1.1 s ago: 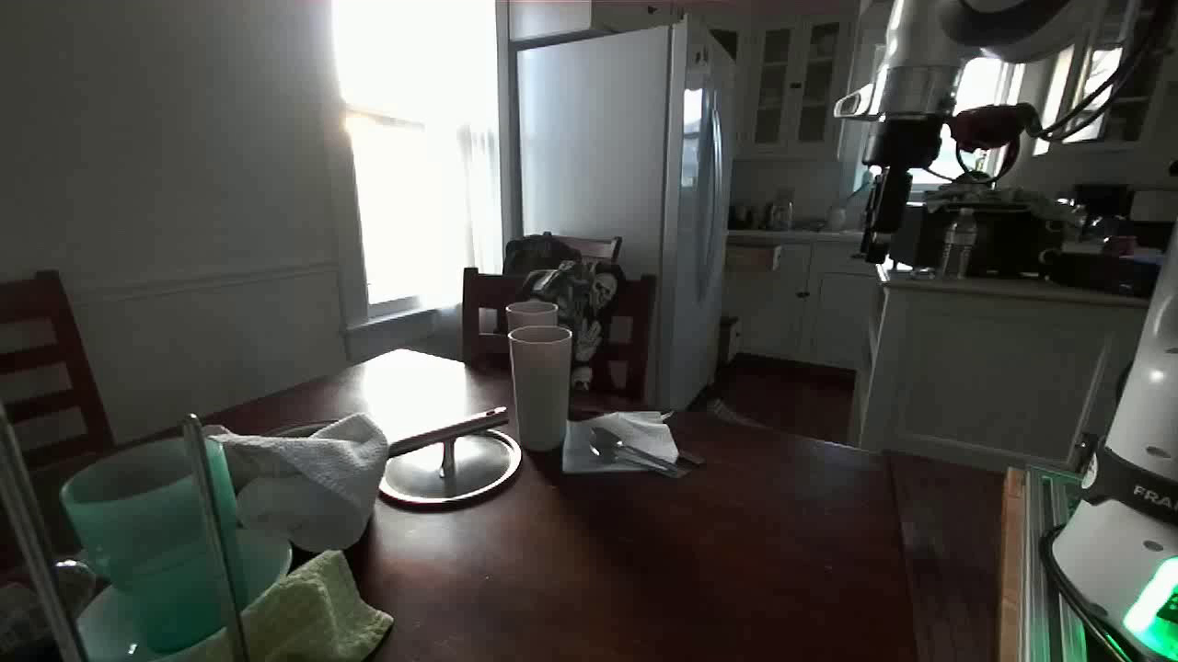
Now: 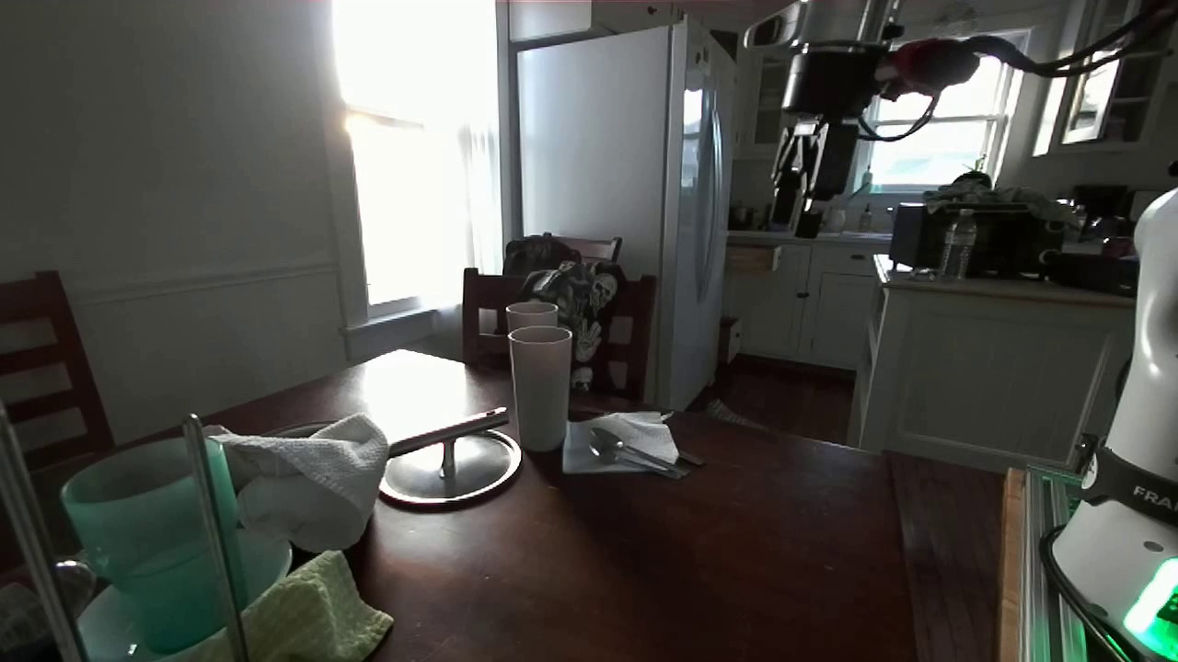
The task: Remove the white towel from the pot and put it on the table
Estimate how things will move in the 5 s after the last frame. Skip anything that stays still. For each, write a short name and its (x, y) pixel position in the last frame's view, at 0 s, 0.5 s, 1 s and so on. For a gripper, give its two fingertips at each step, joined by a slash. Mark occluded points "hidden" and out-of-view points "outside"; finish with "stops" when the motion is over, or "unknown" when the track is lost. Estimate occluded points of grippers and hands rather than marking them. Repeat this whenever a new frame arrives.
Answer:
white towel: (309, 474) (309, 474) (309, 474) (309, 474) (309, 474) (309, 474) (309, 474) (309, 474) (302, 447) (297, 365) (345, 307)
gripper: (778, 222)/(800, 236) (647, 228)/(671, 252) (488, 272)/(496, 301) (433, 288)/(435, 319) (400, 323)/(398, 357) (353, 382)/(340, 420) (312, 417)/(290, 458) (296, 459)/(285, 482) (292, 432)/(290, 437) (307, 266)/(306, 270) (355, 136)/(353, 140)

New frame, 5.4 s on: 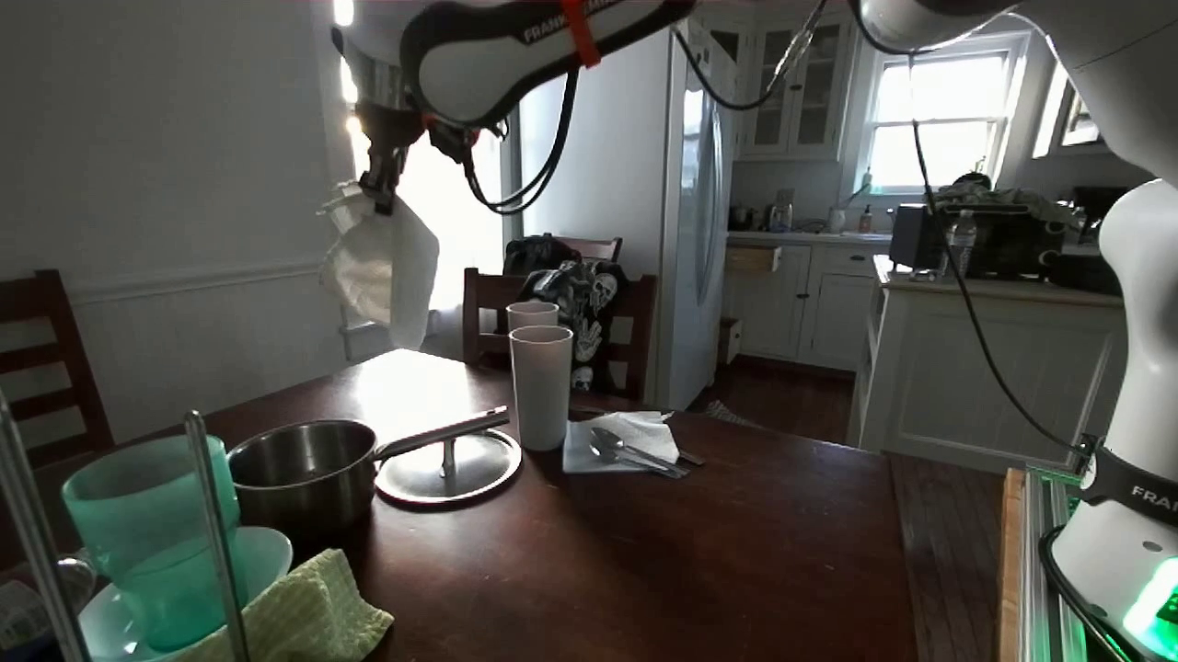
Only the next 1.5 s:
white towel: (383, 261) (392, 341) (404, 380) (409, 405)
gripper: (385, 206)/(383, 210) (394, 297)/(391, 300) (402, 319)/(393, 331) (384, 286)/(346, 315)

